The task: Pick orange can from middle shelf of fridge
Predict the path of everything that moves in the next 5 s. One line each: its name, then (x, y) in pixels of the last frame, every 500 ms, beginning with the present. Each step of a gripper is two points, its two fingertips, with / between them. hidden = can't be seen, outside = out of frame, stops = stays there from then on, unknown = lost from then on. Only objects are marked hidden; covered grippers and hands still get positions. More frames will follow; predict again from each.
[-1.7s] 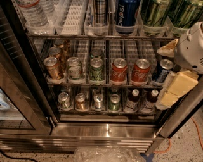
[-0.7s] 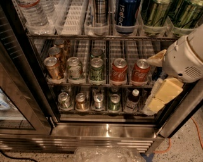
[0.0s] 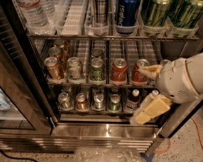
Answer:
robot gripper: (131, 123)/(139, 70) (122, 125)/(138, 71) (117, 124)/(137, 72) (113, 121)/(138, 73) (108, 117)/(139, 74) (102, 112)/(139, 73) (96, 109)/(131, 68) (92, 110)/(127, 69) (83, 111)/(121, 76) (74, 114)/(114, 78) (66, 117)/(106, 79)

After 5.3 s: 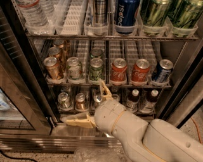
robot gripper: (61, 120)/(100, 79) (59, 122)/(97, 81) (57, 123)/(94, 80) (60, 119)/(98, 78) (60, 116)/(100, 76) (57, 114)/(98, 77) (54, 111)/(96, 77) (48, 112)/(90, 78) (44, 113)/(86, 79) (39, 114)/(81, 81) (33, 114)/(75, 81)

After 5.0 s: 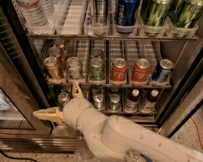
robot gripper: (33, 114)/(75, 81) (29, 111)/(72, 79) (25, 108)/(68, 77) (26, 105)/(69, 76) (26, 105)/(69, 75) (28, 105)/(70, 75) (33, 103)/(75, 75) (42, 94)/(65, 79) (43, 92)/(64, 79) (37, 97)/(68, 76) (38, 95)/(64, 77)

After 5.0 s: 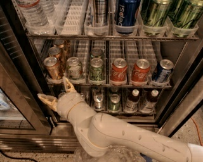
orange can: (54, 68) (54, 68) (54, 68) (54, 68) (54, 68) (54, 68) (53, 68) (53, 68) (53, 68) (53, 65) (52, 62)
robot gripper: (38, 95)/(64, 77) (40, 90)/(65, 75) (41, 85)/(66, 72) (41, 75)/(63, 63) (43, 72)/(63, 63) (43, 71)/(63, 62) (42, 71)/(61, 61) (43, 71)/(60, 62) (43, 70)/(60, 62) (42, 68)/(60, 60) (41, 66)/(59, 56)

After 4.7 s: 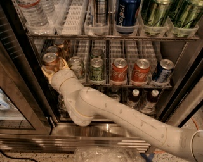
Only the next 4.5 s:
orange can: (52, 64) (52, 61) (52, 62) (54, 67) (54, 72) (55, 77) (62, 79) (73, 81) (81, 85) (84, 87)
orange can: (56, 57) hidden hidden hidden hidden (54, 68) stops
orange can: (61, 50) (61, 50) (60, 52) (59, 55) (58, 56) (58, 57) stops
orange can: (64, 43) (64, 43) (63, 45) (62, 47) (62, 48) (62, 49) stops
robot gripper: (42, 67)/(60, 58) (41, 65)/(59, 54) (41, 68)/(59, 56) (42, 73)/(60, 60) (43, 79)/(61, 64) (44, 84)/(61, 68) (51, 86)/(69, 71) (61, 87)/(80, 74) (69, 90)/(88, 77) (72, 92)/(92, 79)

